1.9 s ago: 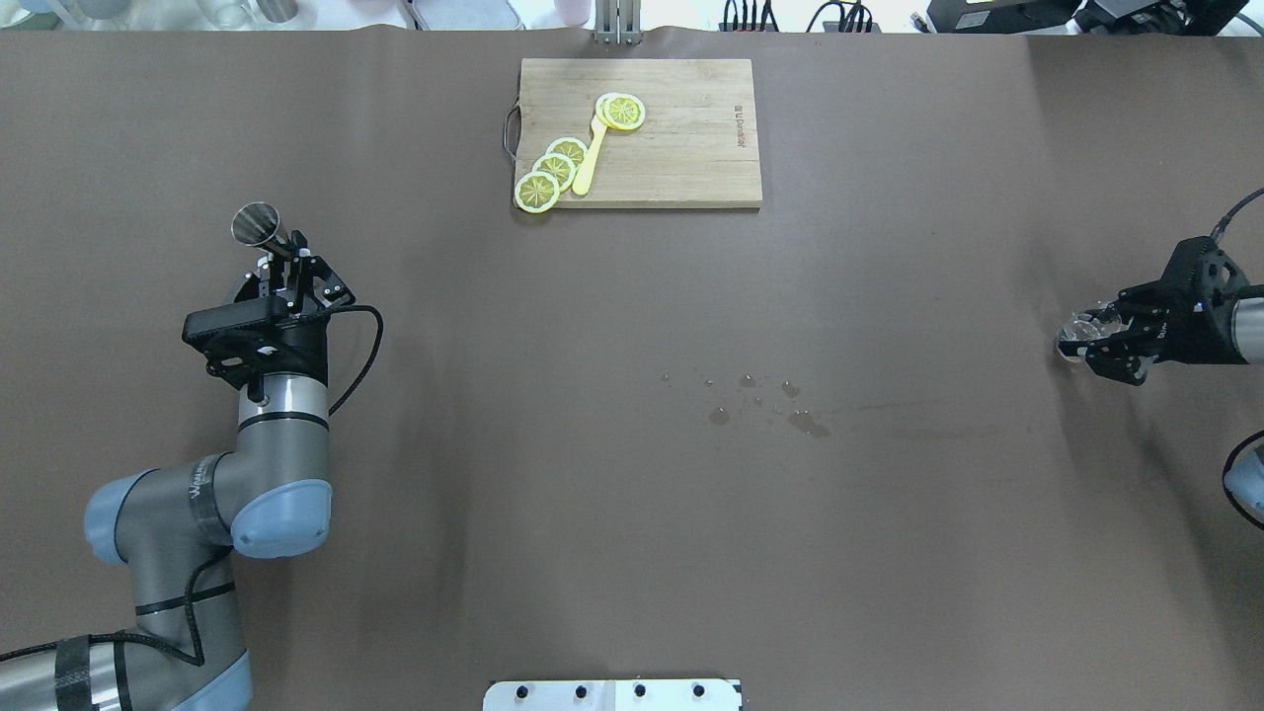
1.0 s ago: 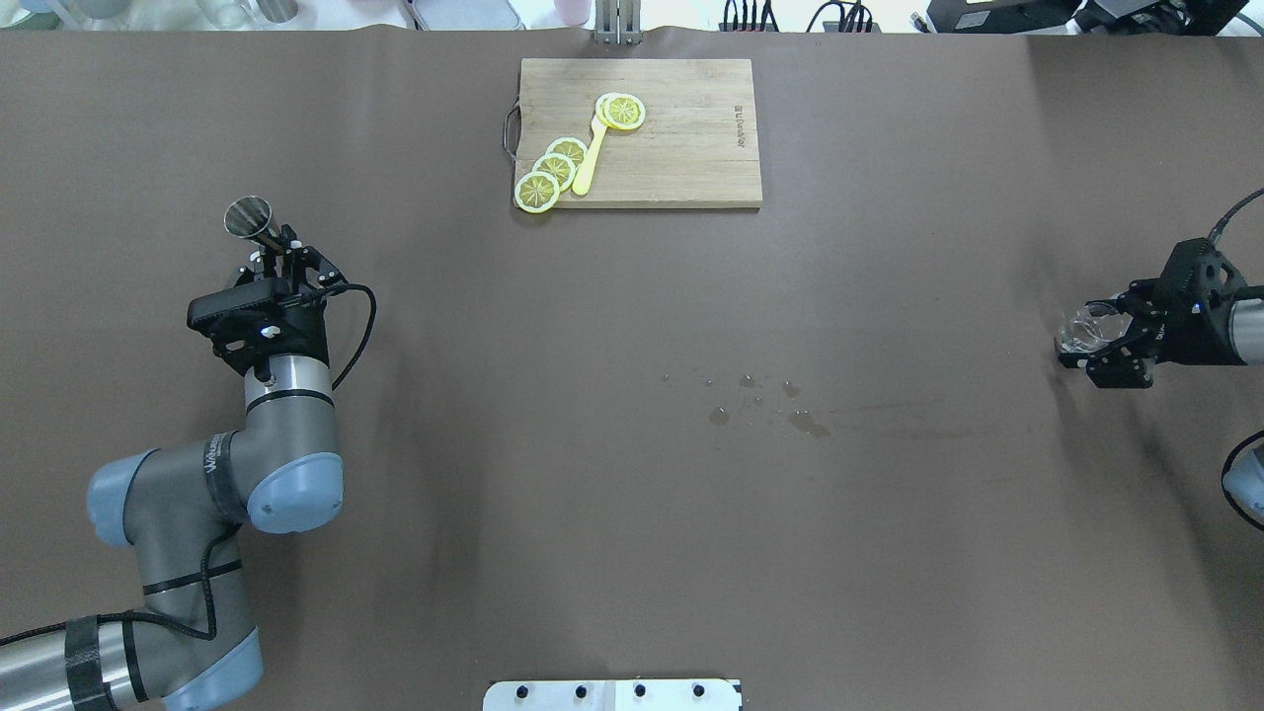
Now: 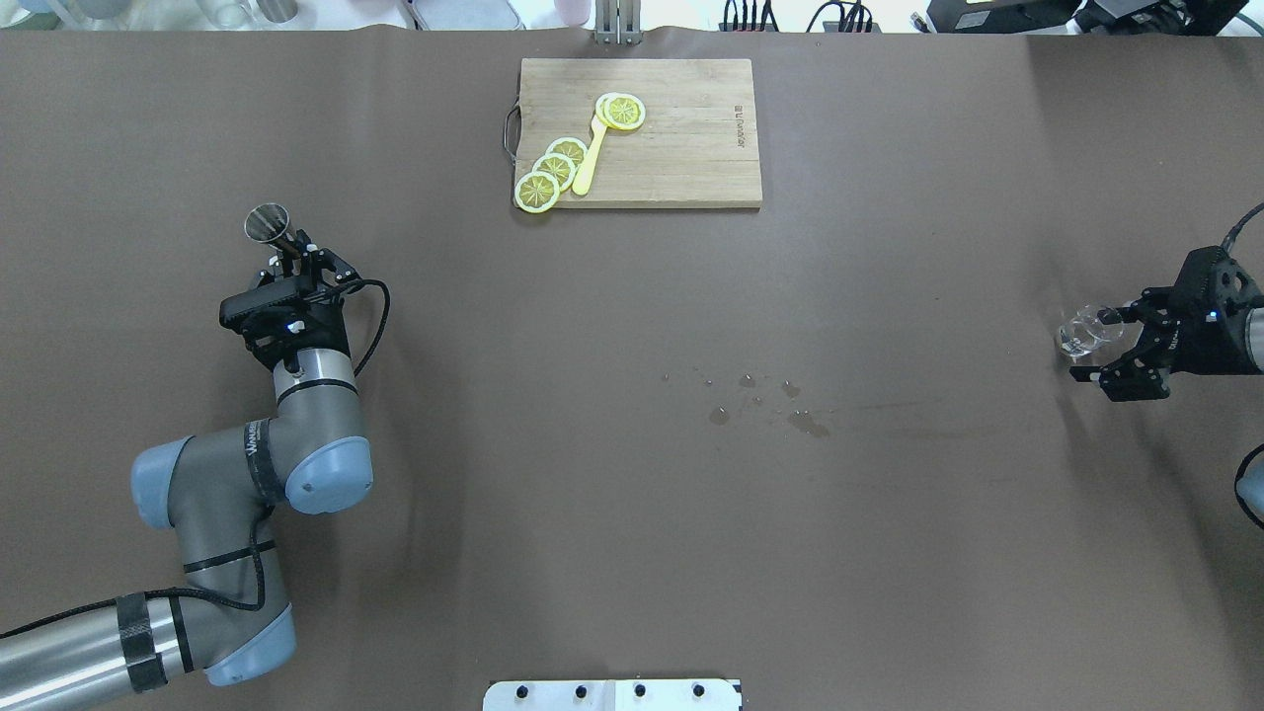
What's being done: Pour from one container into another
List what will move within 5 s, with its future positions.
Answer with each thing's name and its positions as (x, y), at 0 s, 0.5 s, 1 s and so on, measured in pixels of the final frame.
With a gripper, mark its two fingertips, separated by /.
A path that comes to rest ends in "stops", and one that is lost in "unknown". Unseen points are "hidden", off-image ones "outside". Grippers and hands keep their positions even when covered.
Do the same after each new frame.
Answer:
steel jigger: (286, 247) (290, 252) (294, 257) (298, 263) (300, 264) stops
robot's left gripper: (287, 241)/(303, 235) (289, 244)/(305, 239) (294, 253)/(309, 248) (298, 259)/(314, 254) (300, 261)/(315, 256) (291, 263)/(323, 253) (274, 275)/(344, 252) (272, 263)/(344, 241) (258, 247)/(333, 226) (233, 236)/(314, 216) (206, 226)/(297, 207)
robot's right gripper: (1073, 372)/(1098, 319) (1113, 378)/(1137, 327) (1151, 379)/(1178, 332) (1175, 398)/(1214, 361) (1223, 430)/outside outside outside outside outside outside outside

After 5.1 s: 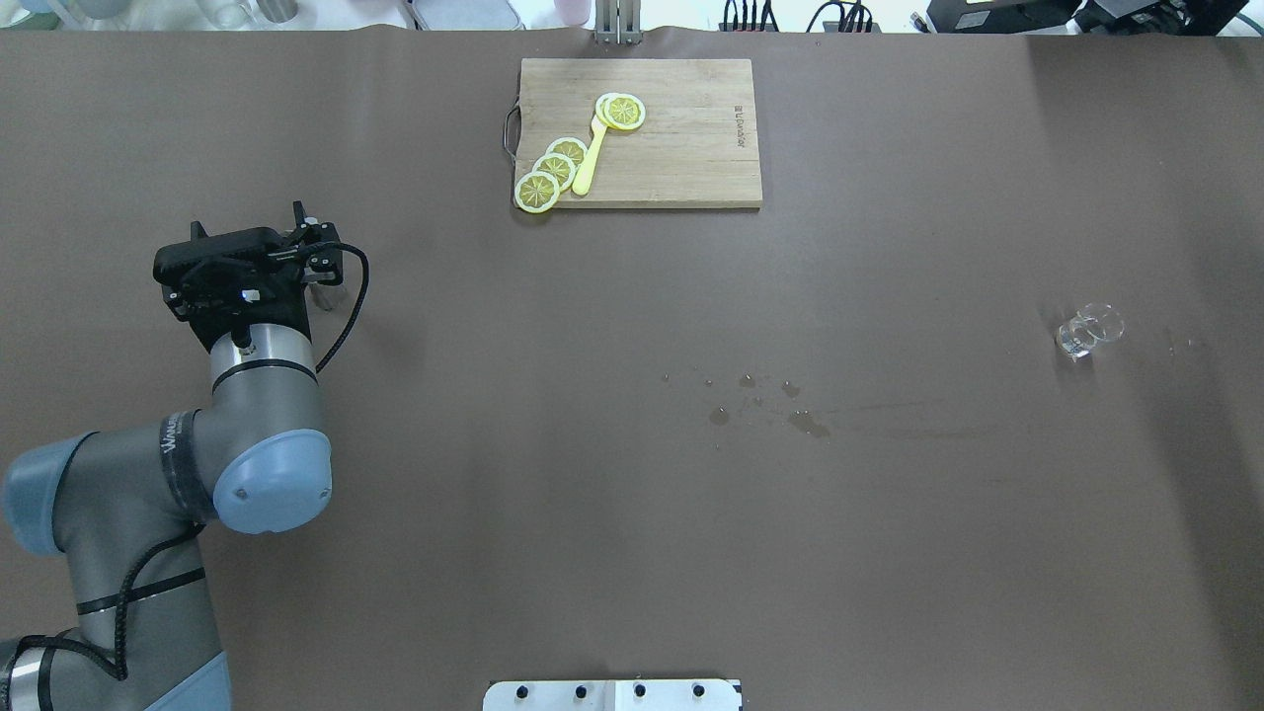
robot's left gripper: (205, 226)/(298, 209) (232, 226)/(328, 221) (311, 246)/(397, 269) (386, 281)/(454, 324) (359, 240)/(426, 294) (251, 158)/(315, 221) (20, 129)/(94, 185) outside outside outside outside

